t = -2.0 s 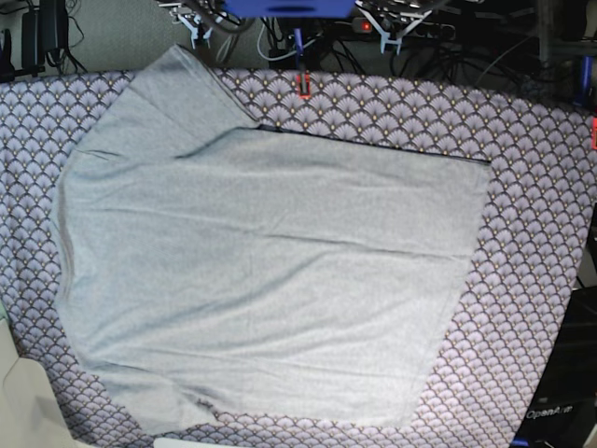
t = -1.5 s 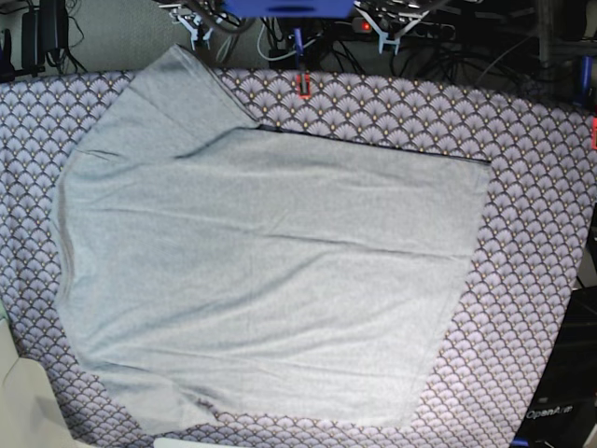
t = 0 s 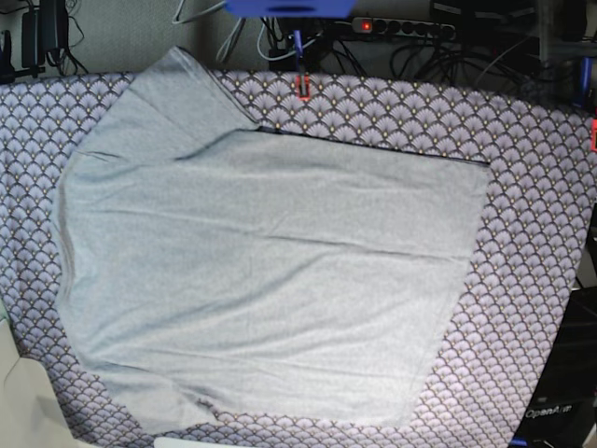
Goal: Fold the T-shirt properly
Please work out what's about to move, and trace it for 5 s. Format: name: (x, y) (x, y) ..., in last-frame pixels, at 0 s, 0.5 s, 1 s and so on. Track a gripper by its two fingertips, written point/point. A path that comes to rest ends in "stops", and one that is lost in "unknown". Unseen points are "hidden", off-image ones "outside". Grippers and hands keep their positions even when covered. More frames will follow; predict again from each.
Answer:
robot's left gripper: outside outside (487, 54)/(486, 54) (511, 168)/(505, 169) (519, 169)/(488, 175) (500, 180)/(470, 185) (467, 186)/(458, 186) (464, 181)/(463, 181) (464, 181)/(463, 181) (464, 180)/(463, 180) (464, 190)/(463, 190)
robot's right gripper: outside outside (123, 69)/(121, 69) (145, 120)/(137, 121) (151, 115)/(127, 117) (152, 109)/(129, 111) (137, 114)/(114, 115) (143, 109)/(120, 106) (145, 102)/(123, 97) (161, 115)/(153, 114) (147, 130)/(146, 130)

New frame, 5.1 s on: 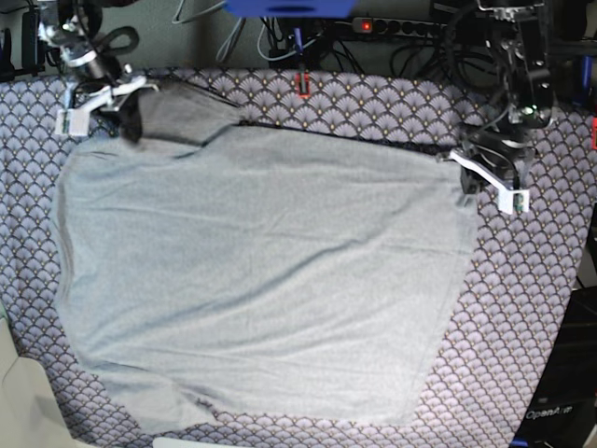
grey T-shirt: (255, 264) (253, 290) (250, 312) (249, 319) stops
robot's left gripper: (465, 191)/(463, 191) (470, 248)/(468, 249) (462, 269)/(460, 269) (459, 291)/(457, 292) (457, 313)/(455, 314) (467, 312)/(446, 319) (466, 292)/(441, 297) (416, 276)/(416, 276) stops
robot's right gripper: (139, 142)/(138, 142) (141, 217)/(140, 217) (116, 270)/(115, 269) (112, 295)/(111, 294) (107, 308)/(106, 308) (122, 301)/(106, 297) (137, 256)/(124, 257) (131, 233)/(131, 233) (139, 228)/(138, 229) (211, 249)/(210, 250) (252, 268)/(251, 269)

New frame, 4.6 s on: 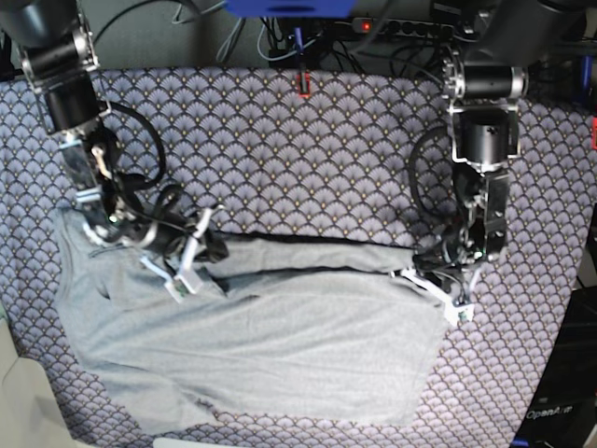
robot's left gripper: (417, 280)/(417, 280) (417, 280)/(417, 280) (421, 297)/(421, 297) (411, 287)/(411, 287) (401, 278)/(400, 278) (378, 261)/(378, 260) (372, 279)/(372, 279) (376, 331)/(376, 331) (354, 291)/(354, 291) (345, 262)/(345, 262) (339, 304)/(339, 304)
robot's right gripper: (225, 253)/(224, 254) (251, 272)/(250, 272) (268, 329)/(268, 330) (224, 312)/(223, 312) (243, 312)/(242, 312) (240, 318)/(239, 318) (230, 308)/(229, 308) (225, 298)/(225, 299) (224, 297)/(223, 298) stops

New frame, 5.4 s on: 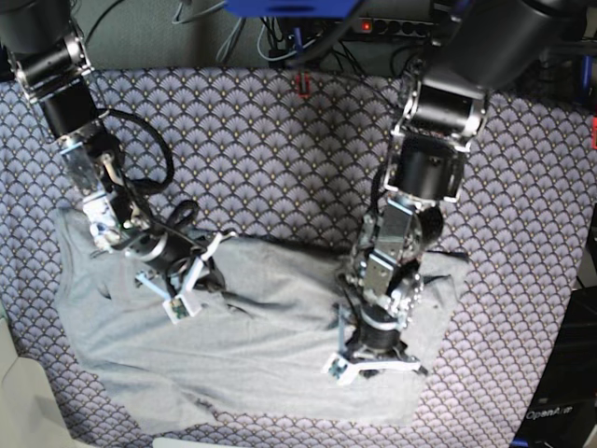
robot's left gripper: (367, 372)/(367, 371) (376, 306)/(376, 306) (393, 274)/(393, 274) (419, 312)/(419, 312) (438, 344)/(438, 344) (444, 260)/(444, 260) (474, 259)/(442, 238) (475, 241)/(444, 223) (471, 252)/(439, 234) (483, 257)/(450, 245) (481, 276)/(446, 270)
robot's right gripper: (224, 286)/(223, 286) (223, 285)/(222, 285) (224, 285)/(224, 285) (224, 280)/(223, 280) (212, 276)/(211, 276) (75, 280)/(74, 280) (72, 224)/(56, 224) (85, 214)/(70, 214) (76, 215)/(73, 215) stops

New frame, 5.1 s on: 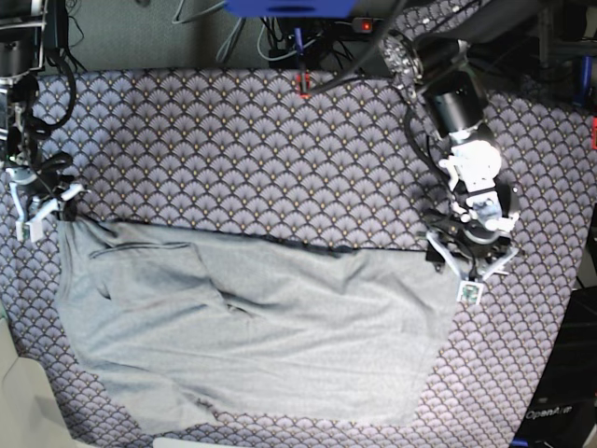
grey T-shirt: (249, 323) (249, 323) (249, 323) (252, 314) (263, 275) (268, 245) (271, 225) stops
robot's left gripper: (474, 276)/(440, 269) (474, 272)/(440, 268) (449, 270)/(438, 269) (461, 254)/(459, 254) (480, 213)/(478, 213) (489, 166)/(487, 165) (492, 146)/(490, 145) (490, 143)/(488, 142) (506, 150)/(480, 139) stops
robot's right gripper: (75, 213)/(72, 213) (73, 213)/(70, 213) (73, 213)/(70, 212) (79, 200)/(75, 200) (63, 158)/(61, 158) (74, 115)/(71, 116) (67, 99)/(64, 100) (67, 97)/(64, 97) (69, 97)/(65, 98) (73, 96)/(62, 98) (52, 101)/(26, 102)

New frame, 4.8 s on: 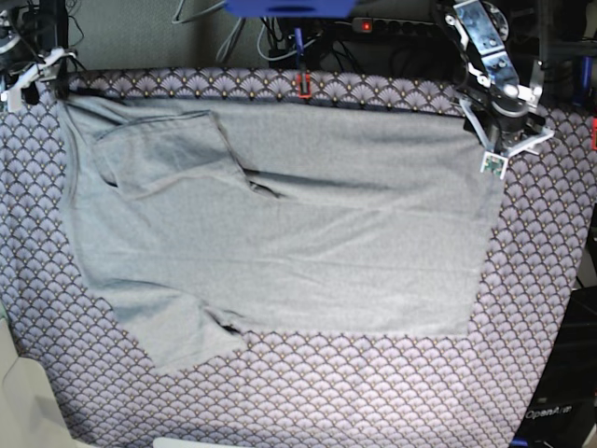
robot's left gripper: (506, 150)/(480, 139) (502, 153)/(474, 143) (526, 180)/(496, 173) (539, 186)/(509, 181) (533, 180)/(504, 175) (528, 171)/(499, 166) (528, 176)/(499, 170) (530, 244)/(500, 239) (502, 304)/(474, 297) (508, 305)/(480, 299) (510, 304)/(482, 299)
robot's right gripper: (66, 98)/(41, 102) (44, 102)/(18, 103) (33, 149)/(7, 150) (26, 182)/(1, 177) outside outside (58, 150)/(29, 154) (65, 236)/(35, 240) (104, 307)/(75, 309) (104, 290)/(79, 289) (120, 284)/(95, 283)

